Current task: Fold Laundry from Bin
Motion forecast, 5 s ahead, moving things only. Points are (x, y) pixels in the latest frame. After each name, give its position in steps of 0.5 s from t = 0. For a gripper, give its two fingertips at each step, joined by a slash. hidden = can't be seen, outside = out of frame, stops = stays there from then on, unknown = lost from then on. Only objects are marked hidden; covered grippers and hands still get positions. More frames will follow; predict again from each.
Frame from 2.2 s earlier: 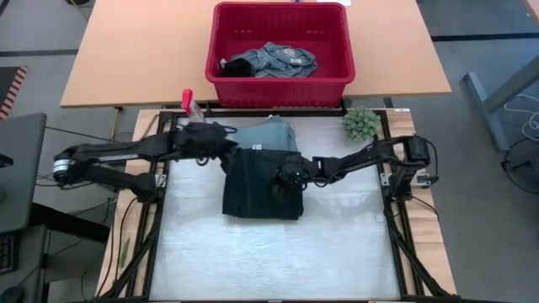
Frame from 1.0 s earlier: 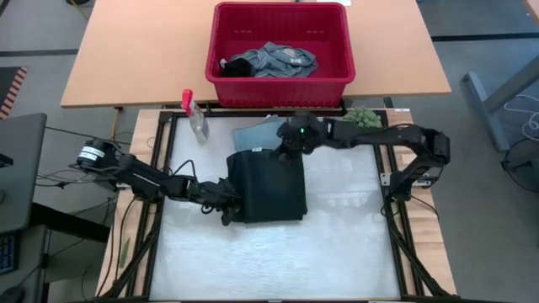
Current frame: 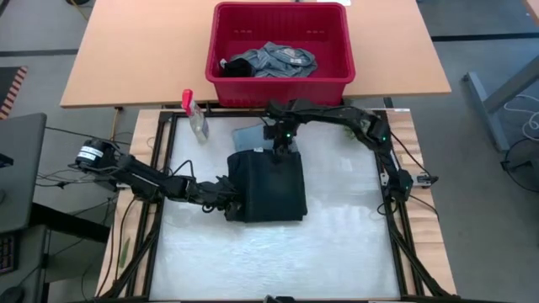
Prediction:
dark folded jeans: (267, 186) (267, 186) (267, 186) (267, 186) (267, 186) (266, 178) (265, 163) (264, 154) (265, 162) stops
robot's left gripper: (245, 202)/(247, 204) (244, 202)/(246, 204) (244, 203)/(246, 206) (244, 203)/(245, 206) (244, 202)/(246, 205) (245, 204)/(247, 206) (246, 203)/(246, 206) (220, 172)/(219, 174) (215, 163)/(216, 164) (222, 168)/(228, 177) (228, 157)/(238, 170)
robot's right gripper: (276, 163)/(275, 150) (276, 147)/(276, 132) (260, 157)/(260, 140) (263, 162)/(265, 148) (269, 167)/(271, 158) (265, 157)/(266, 155) (254, 123)/(254, 120) (264, 134)/(264, 132) (259, 141)/(259, 139) stops

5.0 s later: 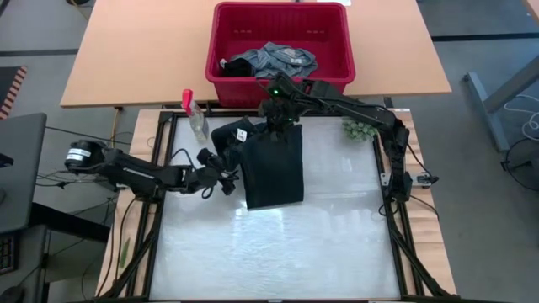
dark folded jeans: (264, 161) (266, 161) (270, 157) (286, 168) (283, 188) (280, 198) (278, 203) (277, 209) (275, 214) (272, 220) (271, 223)
robot's left gripper: (228, 157)/(238, 170) (236, 156)/(238, 158) (246, 139)/(246, 139) (269, 177)/(269, 177) (269, 212)/(269, 212) (264, 224)/(264, 224) (259, 232)/(259, 232) (250, 234)/(250, 234) (244, 244)/(244, 244) (240, 249)/(240, 249) (240, 249)/(240, 249)
robot's right gripper: (260, 138)/(259, 136) (261, 141)/(261, 139) (266, 130)/(266, 128) (273, 135)/(273, 133) (270, 160)/(270, 158) (273, 175)/(274, 165) (276, 181)/(278, 167) (276, 180)/(280, 168) (282, 185)/(286, 173) (287, 180)/(292, 172) (283, 188)/(287, 182)

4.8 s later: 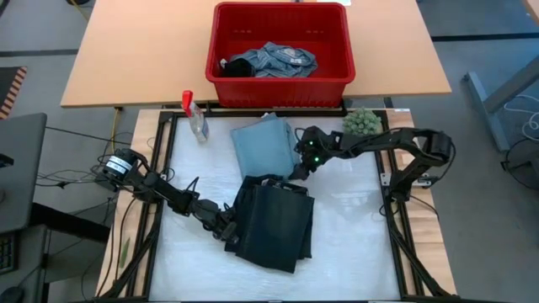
robot's left gripper: (240, 249)/(240, 249) (240, 249)/(240, 249) (240, 248)/(241, 248) (241, 247)/(242, 247) (237, 246)/(238, 247) (233, 236)/(233, 236) (221, 220)/(222, 221) (248, 168)/(248, 170) (271, 192)/(271, 194) (269, 199)/(269, 201) (265, 200)/(266, 202)
robot's right gripper: (287, 179)/(292, 174) (278, 194)/(282, 187) (277, 198)/(280, 192) (277, 192)/(280, 188) (275, 205)/(279, 198) (285, 205)/(286, 203) (287, 208)/(288, 206) (280, 211)/(287, 202) (281, 205)/(288, 198) (288, 197)/(296, 191) (272, 194)/(276, 191)

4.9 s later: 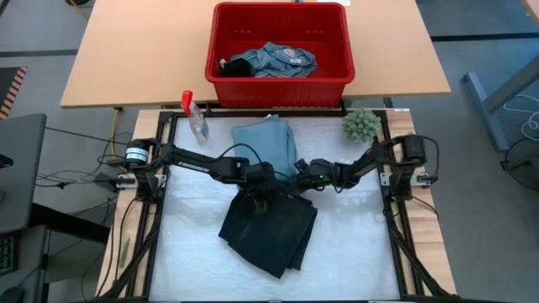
dark folded jeans: (269, 226) (266, 229) (264, 232) (264, 232) (264, 232) (264, 232) (263, 233) (262, 232) (262, 233) stops
robot's left gripper: (267, 199)/(268, 201) (259, 194)/(259, 196) (257, 189)/(257, 191) (263, 183)/(265, 193) (264, 181)/(267, 199) (259, 186)/(261, 203) (257, 198)/(257, 198) (260, 194)/(260, 194) (259, 197)/(259, 197) stops
robot's right gripper: (276, 192)/(282, 189) (274, 206)/(276, 198) (272, 212)/(275, 200) (279, 203)/(281, 191) (284, 196)/(288, 184) (290, 198)/(293, 186) (291, 193)/(294, 181) (281, 194)/(282, 182) (273, 195)/(272, 182) (271, 196)/(269, 182) (268, 191)/(265, 176)

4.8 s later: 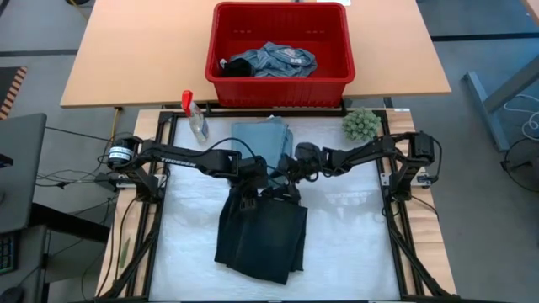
dark folded jeans: (261, 236) (260, 237) (259, 237) (259, 236) (258, 228) (263, 218) (269, 204) (271, 180) (272, 178) (274, 177) (286, 146)
robot's left gripper: (258, 199)/(258, 199) (258, 200)/(258, 200) (254, 202)/(254, 202) (255, 199)/(255, 199) (258, 187)/(258, 187) (256, 182)/(257, 185) (235, 161)/(238, 171) (221, 166)/(224, 175) (223, 230)/(221, 234) (230, 221)/(228, 224) (229, 195)/(224, 199)
robot's right gripper: (269, 193)/(267, 179) (263, 194)/(259, 181) (263, 190)/(257, 180) (261, 208)/(256, 196) (258, 204)/(255, 193) (259, 198)/(259, 196) (268, 178)/(268, 177) (270, 157)/(270, 155) (272, 161)/(272, 159) (274, 155)/(273, 154) (295, 104)/(294, 102)

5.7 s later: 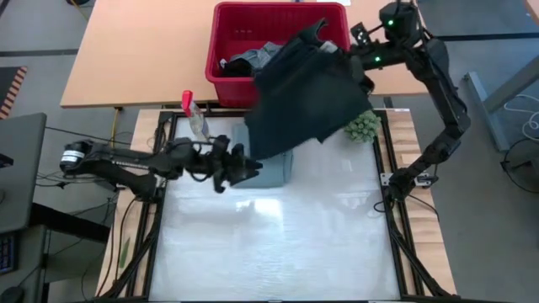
dark folded jeans: (305, 93) (297, 118) (288, 121) (274, 125) (263, 133) (265, 138) (268, 140) (267, 141) (263, 153) (256, 181) (244, 206)
robot's left gripper: (263, 167)/(259, 173) (275, 171)/(273, 179) (271, 164)/(271, 174) (273, 149)/(274, 159) (270, 139)/(272, 150) (269, 145)/(272, 157) (272, 142)/(275, 155) (273, 152)/(274, 165) (276, 160)/(278, 172) (258, 191)/(259, 200) (233, 221)/(231, 230)
robot's right gripper: (319, 70)/(319, 69) (308, 94)/(307, 93) (319, 90)/(316, 90) (293, 107)/(291, 106) (279, 110)/(278, 110) (276, 125)/(276, 124) (276, 137)/(277, 133) (270, 150)/(268, 142) (264, 169)/(263, 159) (257, 195)/(258, 189) (230, 225)/(231, 217)

